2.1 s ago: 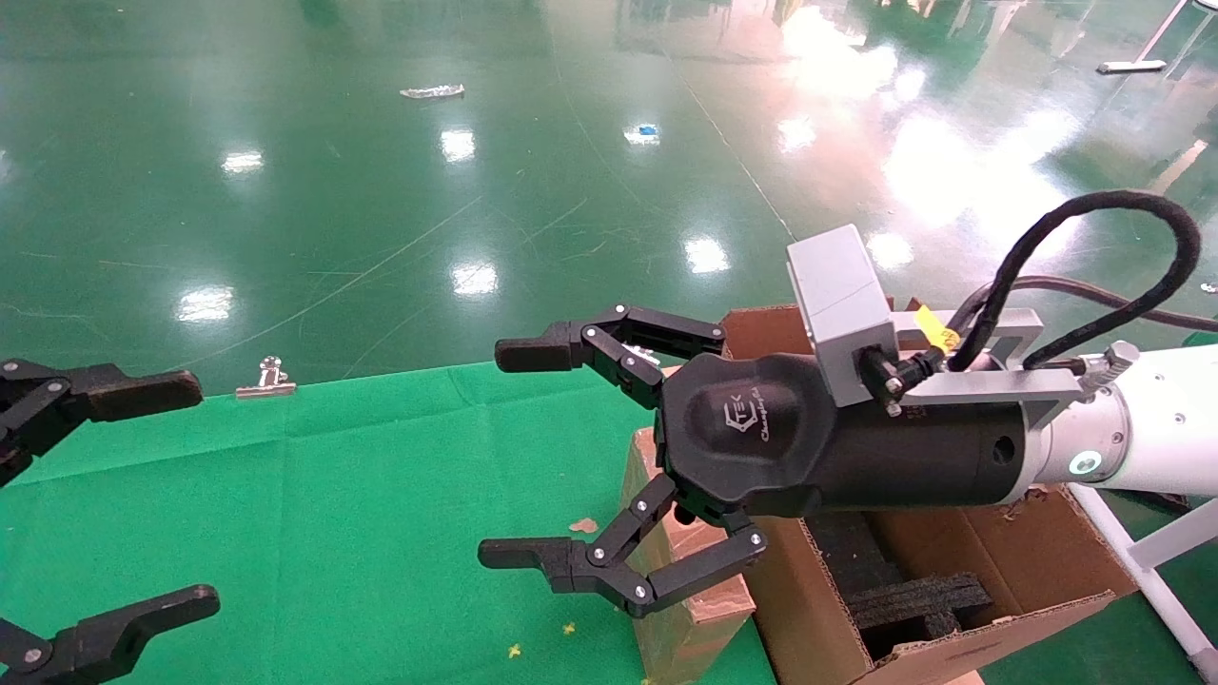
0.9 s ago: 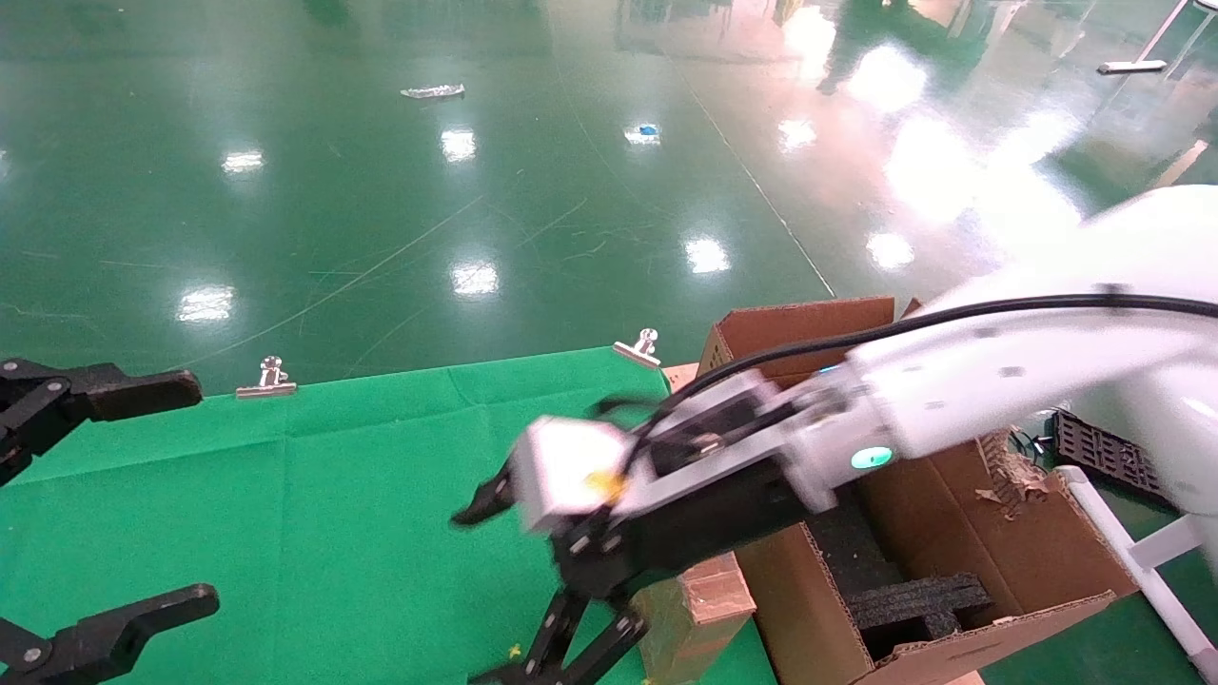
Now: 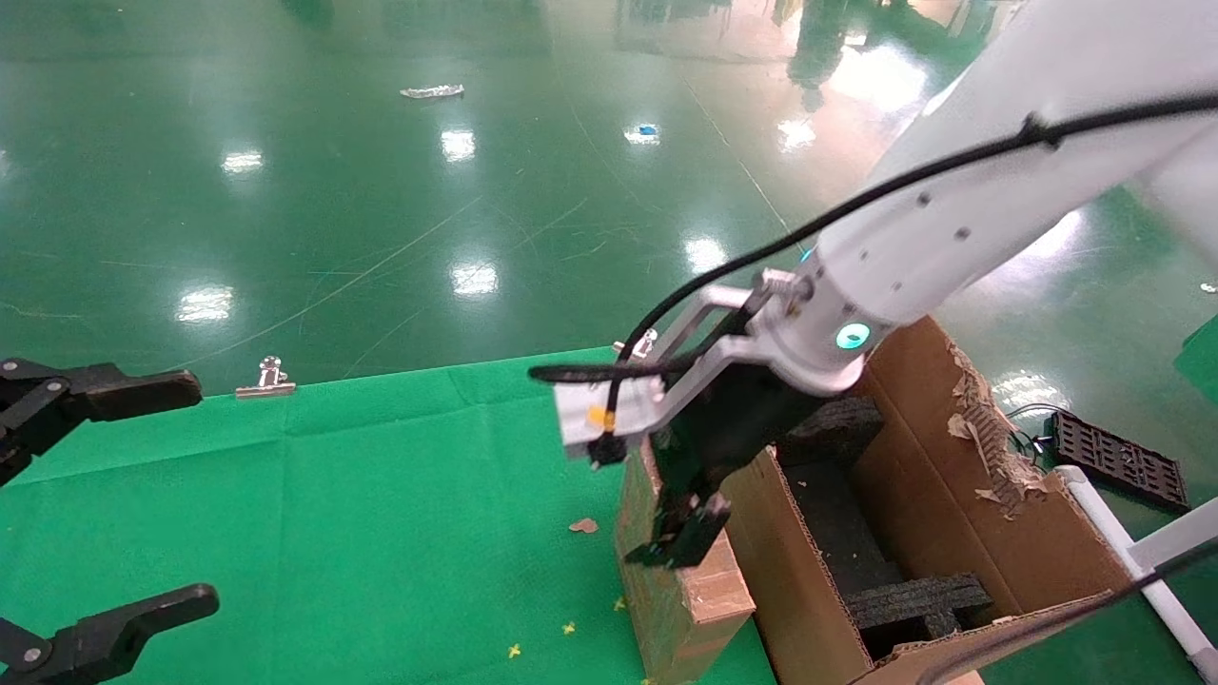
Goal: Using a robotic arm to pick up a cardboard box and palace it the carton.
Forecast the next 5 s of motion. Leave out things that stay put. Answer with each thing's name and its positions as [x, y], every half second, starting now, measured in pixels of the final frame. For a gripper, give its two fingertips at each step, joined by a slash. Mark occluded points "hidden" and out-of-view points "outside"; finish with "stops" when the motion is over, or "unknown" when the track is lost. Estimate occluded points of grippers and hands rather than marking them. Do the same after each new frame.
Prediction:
small brown cardboard box: [679, 559] [679, 559] [679, 559] [679, 559] [679, 557] [676, 544] [674, 532] [695, 513] [808, 471] [921, 430] [960, 441]
robot's left gripper: outside/[44, 481] outside/[44, 481] outside/[44, 481] outside/[44, 481] outside/[44, 481] outside/[45, 482] [71, 669]/[63, 493] [97, 618]/[91, 521] [106, 578]/[104, 551] [106, 569]/[105, 559] [105, 588]/[101, 543]
robot's right gripper: [632, 572]/[609, 478] [707, 558]/[680, 468] [718, 554]/[701, 465] [669, 538]/[709, 472] [654, 545]/[713, 501] [664, 562]/[719, 519] [678, 568]/[719, 535] [666, 461]/[683, 446] [809, 243]/[822, 236] [946, 340]/[960, 335] [966, 449]/[980, 446]

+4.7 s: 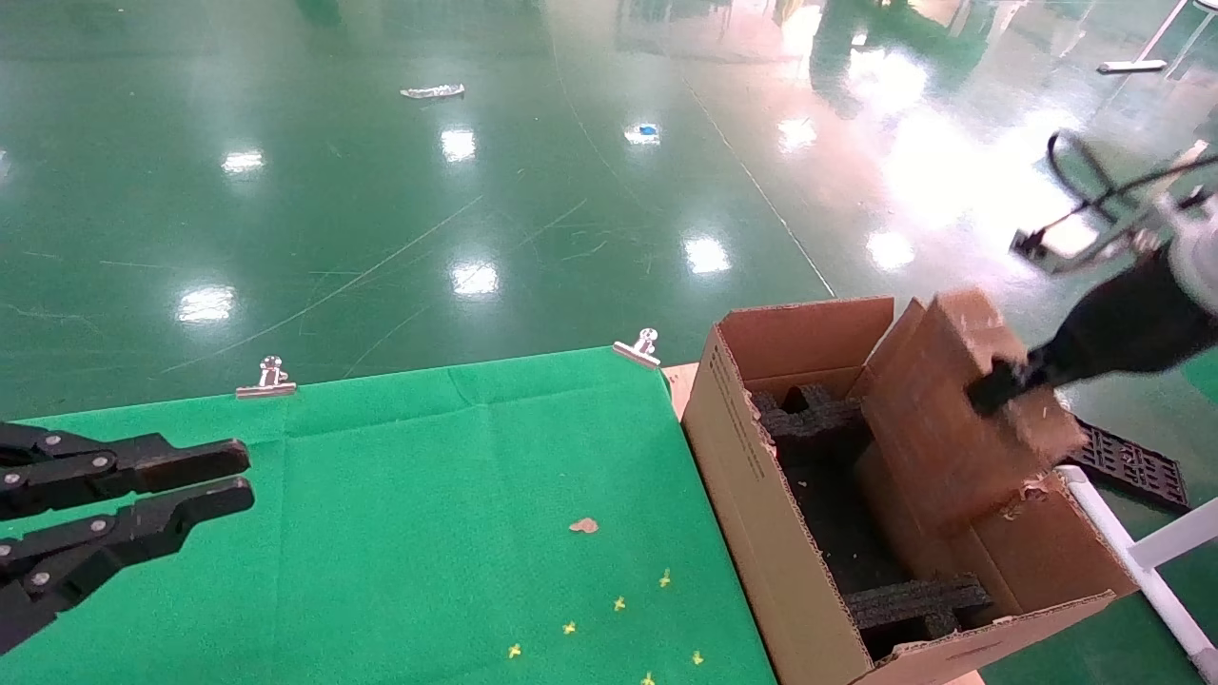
small brown cardboard box: [967, 413] [955, 459] [943, 499] [932, 510] [928, 510] [919, 514] [891, 522] stops
robot's left gripper: [106, 573]/[105, 556] [101, 604]/[96, 530] [78, 658]/[70, 498] outside/[47, 483] stops
robot's right gripper: [958, 394]/[973, 390] [966, 471]/[980, 468] [953, 514]/[965, 511] [939, 526]/[949, 524] [937, 530]/[951, 526] [929, 528]/[960, 518] [909, 498]/[961, 481] [878, 328]/[938, 304] [824, 262]/[878, 232] [678, 332]/[718, 296] [568, 396]/[598, 342]

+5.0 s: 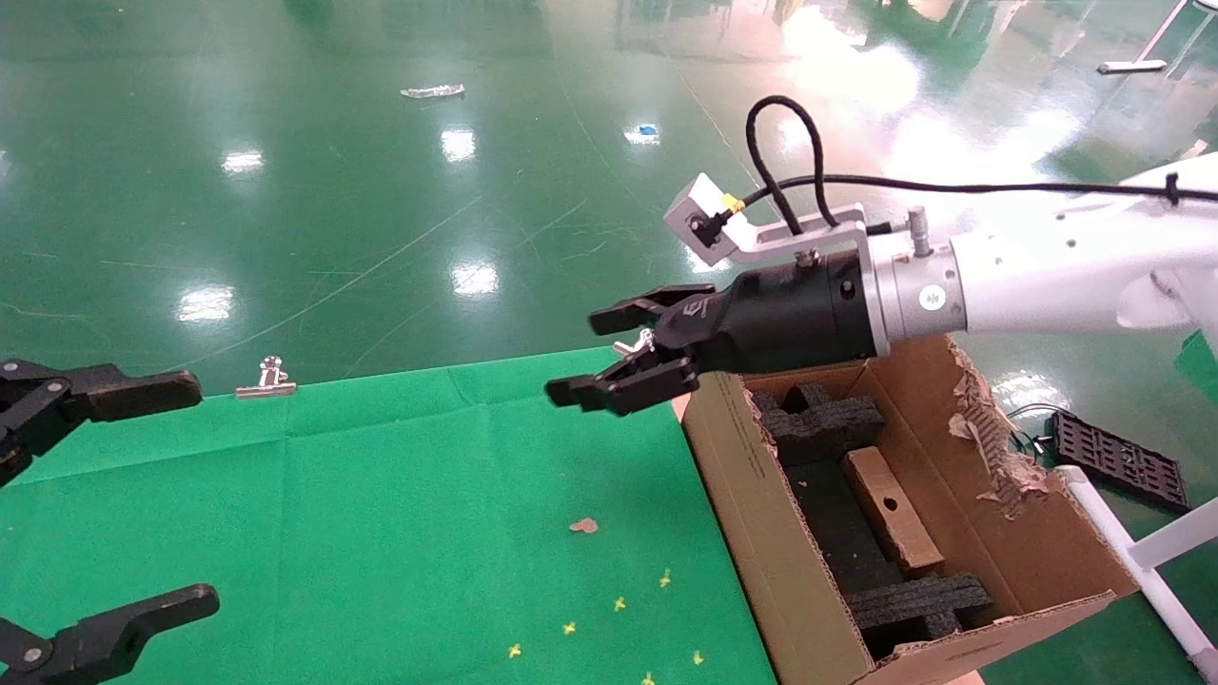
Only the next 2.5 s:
robot's right gripper: [568, 396]/[598, 342] [510, 453]/[530, 365] [505, 541]/[513, 395] [510, 568]/[514, 405] [509, 559]/[514, 402] [508, 557]/[513, 401]

